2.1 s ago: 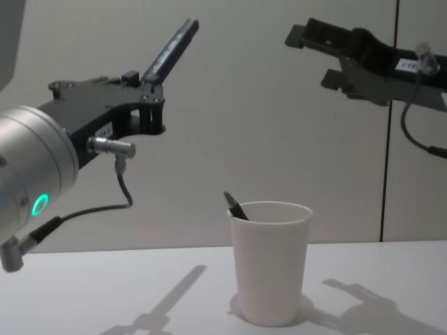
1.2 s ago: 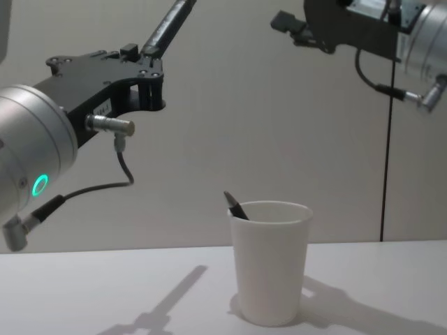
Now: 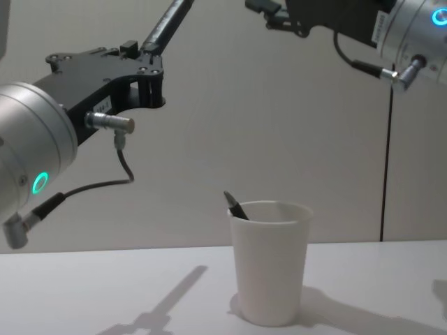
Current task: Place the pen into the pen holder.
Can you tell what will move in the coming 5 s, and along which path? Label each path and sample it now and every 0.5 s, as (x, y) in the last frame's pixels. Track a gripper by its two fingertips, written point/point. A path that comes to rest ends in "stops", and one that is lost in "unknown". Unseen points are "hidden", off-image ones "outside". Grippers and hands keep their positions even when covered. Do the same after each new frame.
right gripper: (234, 0)/(251, 2) (212, 0)/(229, 26) (193, 0)/(210, 33) (171, 0)/(187, 40) (157, 0)/(172, 42) (151, 0)/(167, 39) (156, 0)/(172, 40) (161, 0)/(177, 42) (166, 3)/(177, 33) (170, 7)/(177, 24) (169, 8)/(177, 20)

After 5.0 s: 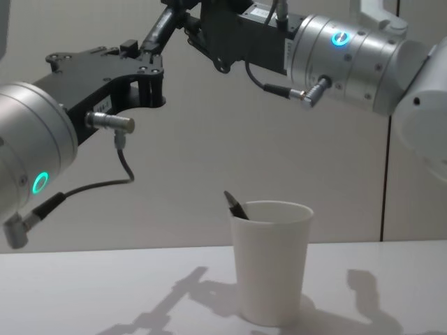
black marker with red ends: (163, 26) (163, 26) (163, 26) (185, 13) (215, 3) (247, 21) (279, 38) (305, 47) (303, 50) (297, 74) (285, 104)
left gripper: (131, 47)/(152, 52) (131, 47)/(152, 52) (116, 46)/(171, 54) (106, 45)/(180, 55) (94, 43)/(182, 55) (74, 33)/(161, 48) (53, 23)/(140, 41) (38, 17)/(125, 38) (41, 21)/(127, 41) stops
right gripper: (169, 8)/(177, 20) (169, 8)/(177, 20) (169, 8)/(177, 20) (193, 4)/(201, 10) (223, 0)/(231, 1) (252, 3)/(260, 6) (281, 5)/(289, 11) (302, 2)/(311, 10) (298, 17)/(306, 20) (290, 50)/(297, 51) (277, 81)/(285, 83)

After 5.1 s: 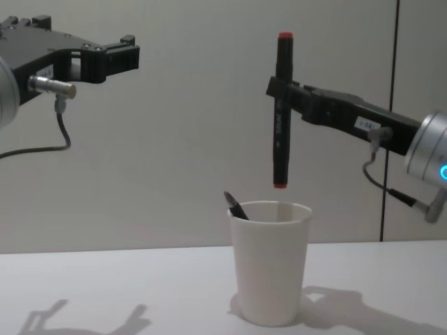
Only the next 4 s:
black marker with red ends: (283, 110) (272, 153) (259, 221) (251, 244) stops
left gripper: (43, 23)/(129, 43) (43, 23)/(129, 43) (43, 23)/(129, 43) (43, 23)/(129, 43) (43, 23)/(129, 43) (43, 23)/(129, 43) (65, 48)/(147, 68) (103, 89)/(178, 110) (140, 130)/(208, 151)
right gripper: (275, 87)/(282, 89) (264, 98)/(277, 99) (252, 101)/(279, 103) (247, 102)/(281, 104) outside outside outside outside (395, 159)/(430, 167)

